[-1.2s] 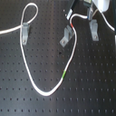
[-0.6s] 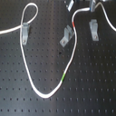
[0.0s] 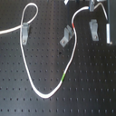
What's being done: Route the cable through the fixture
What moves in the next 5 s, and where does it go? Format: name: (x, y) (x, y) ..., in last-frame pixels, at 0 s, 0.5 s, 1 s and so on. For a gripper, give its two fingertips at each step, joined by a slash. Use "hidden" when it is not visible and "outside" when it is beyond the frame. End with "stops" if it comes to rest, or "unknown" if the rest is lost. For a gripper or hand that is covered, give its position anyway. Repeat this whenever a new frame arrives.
white cable with colored tape: (54, 43) (54, 43) (54, 43) (54, 44) (53, 45) (53, 46) stops
robot gripper: (92, 11)/(91, 10) (91, 12)/(91, 10) (91, 12)/(91, 10) (90, 14)/(91, 12) (88, 19)/(88, 18) (85, 28)/(85, 26) (83, 30)/(84, 28) (83, 30)/(84, 28) (83, 30)/(84, 28) (83, 27)/(84, 25) (83, 27)/(84, 25)

